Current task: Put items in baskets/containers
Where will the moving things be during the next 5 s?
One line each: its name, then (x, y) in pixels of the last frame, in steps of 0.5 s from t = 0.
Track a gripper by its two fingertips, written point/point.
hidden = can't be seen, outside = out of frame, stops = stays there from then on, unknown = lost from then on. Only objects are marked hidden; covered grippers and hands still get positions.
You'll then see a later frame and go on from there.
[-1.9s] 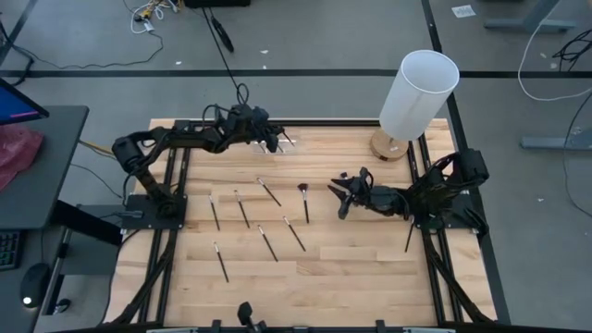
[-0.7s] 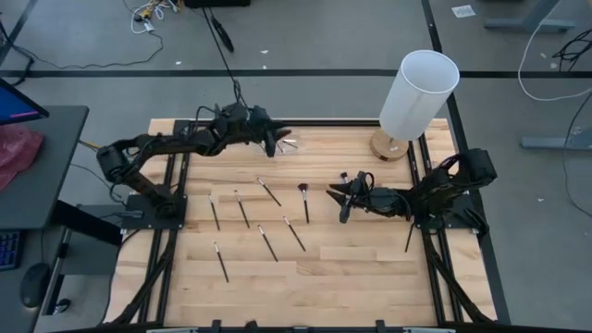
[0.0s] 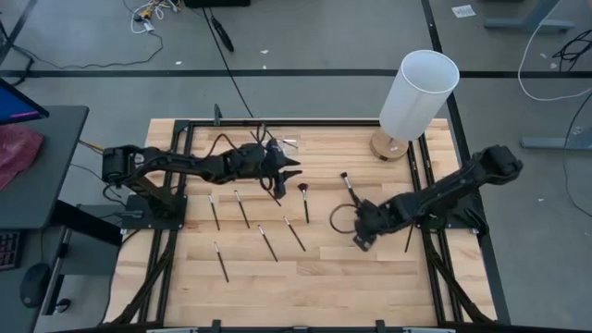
thin black makeup brush: (410, 234) hidden hidden hidden hidden hidden hidden (342, 233) (344, 218) (346, 212) (347, 212)
robot's left gripper: (300, 164)/(302, 171) (294, 168)/(296, 175) (294, 169)/(295, 175) (294, 168)/(296, 175) (296, 174)/(297, 181) stops
robot's right gripper: (364, 236)/(372, 228) (404, 244)/(416, 241) (400, 238)/(411, 237) (398, 237)/(400, 236) (388, 243)/(389, 242) (368, 243)/(368, 243) (349, 246)/(350, 245) (340, 236)/(343, 229) (328, 234)/(332, 224) (334, 215)/(337, 206) (338, 210)/(339, 209)

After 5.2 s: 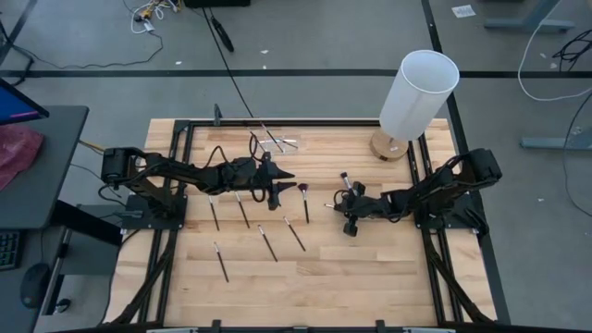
thin black makeup brush: (347, 212) (339, 214) hidden (332, 209) (332, 209) (332, 209) (326, 203) (298, 175) (269, 147) (257, 137) (255, 140)
robot's left gripper: (295, 176)/(297, 182) (297, 184)/(297, 191) (303, 205)/(302, 213) (317, 203)/(314, 215) (317, 205)/(316, 211) (316, 208)/(316, 209) (314, 207)/(314, 207) (277, 168)/(277, 168) (255, 132)/(255, 133) (249, 126)/(249, 126) (251, 133)/(252, 134)
robot's right gripper: (338, 210)/(338, 210) (327, 212)/(327, 212) (319, 211)/(319, 211) (319, 209)/(319, 209) (320, 209)/(319, 209) (319, 209)/(319, 209) (319, 210)/(318, 207) (319, 193)/(321, 185) stops

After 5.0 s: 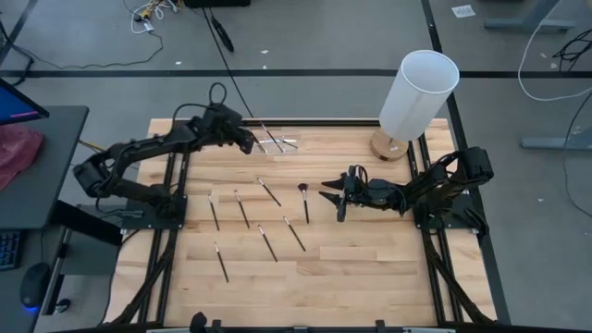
robot's left gripper: (251, 133)/(252, 134) (246, 130)/(250, 132) (241, 119)/(249, 124) (278, 154)/(278, 156) (282, 146)/(282, 146) (278, 129)/(278, 129) (281, 129)/(281, 129) (288, 170)/(288, 170) (284, 189)/(284, 189) (279, 197)/(279, 198) (279, 203)/(279, 203)
robot's right gripper: (319, 192)/(321, 184) (319, 192)/(321, 184) (319, 192)/(321, 184) (319, 192)/(321, 184) (319, 192)/(321, 184) (319, 192)/(321, 184) (319, 192)/(322, 185) (318, 201)/(320, 192) (312, 207)/(316, 197) (299, 204)/(306, 195) (306, 205)/(309, 201)

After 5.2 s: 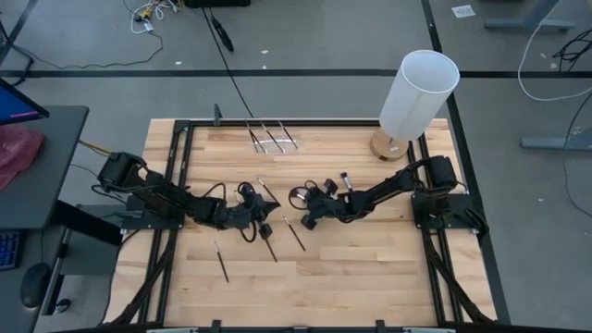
fan makeup brush: (307, 203) (310, 208) (312, 219) (312, 229) (314, 233) (315, 233) (315, 234) (299, 208) (276, 169) (256, 131) (255, 129)
robot's left gripper: (279, 204)/(279, 205) (279, 208)/(279, 209) (289, 217)/(290, 218) (307, 215)/(305, 230) (307, 228)/(305, 238) (312, 227)/(309, 241) (311, 234)/(310, 239) (306, 230)/(306, 232) (269, 152)/(270, 153) (252, 125)/(253, 126) (257, 129)/(258, 129)
robot's right gripper: (309, 205)/(309, 205) (308, 214)/(308, 213) (305, 221)/(305, 221) (307, 231)/(306, 230) (310, 234)/(309, 233) (310, 235)/(310, 234) (310, 236)/(310, 235) (311, 226)/(310, 222) (311, 215)/(311, 208) stops

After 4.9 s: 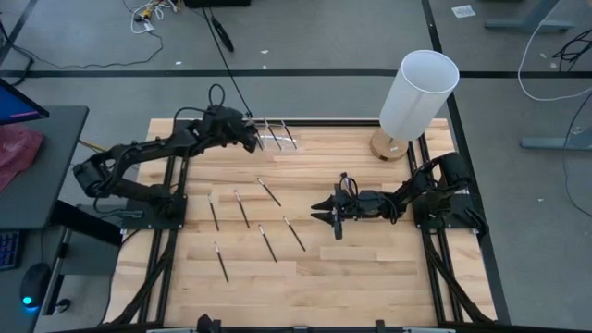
fan makeup brush: (255, 131) (252, 117) (259, 130) (256, 132) stops
robot's left gripper: (256, 129)/(258, 130) (250, 111)/(251, 111) (260, 123)/(261, 124) (258, 126)/(260, 127) (256, 127)/(258, 128) (252, 125)/(258, 128) (245, 118)/(250, 122) (267, 169)/(270, 173) (267, 190)/(269, 194) stops
robot's right gripper: (311, 215)/(311, 208) (311, 211)/(311, 205) (311, 211)/(311, 205) (311, 211)/(311, 205) (311, 211)/(311, 205) (311, 211)/(311, 205) (311, 215)/(312, 209) (315, 212)/(316, 205) (315, 212)/(318, 203) (291, 233)/(294, 222) (292, 229)/(295, 223)

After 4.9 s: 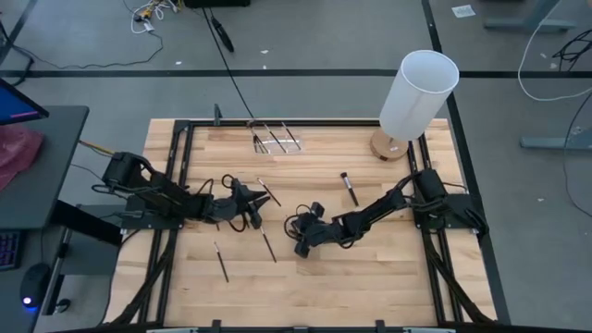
black brush with pale tip: hidden hidden hidden (305, 233) (301, 232) (299, 232) (297, 231) (289, 213) (284, 150) (290, 136) (290, 128)
robot's left gripper: (268, 193)/(271, 197) (269, 193)/(271, 197) (272, 201)/(274, 206) (280, 220)/(280, 225) (290, 226)/(287, 240) (289, 227)/(288, 235) (288, 231)/(288, 232) (282, 210)/(282, 211) (281, 148)/(282, 149) (288, 129)/(289, 129) (289, 123)/(290, 123)
robot's right gripper: (290, 230)/(294, 222) (295, 227)/(295, 226) (300, 230)/(300, 229) (297, 232)/(297, 232) (290, 232)/(290, 231) (290, 232)/(290, 231) (290, 231)/(290, 231) (309, 211)/(310, 207) stops

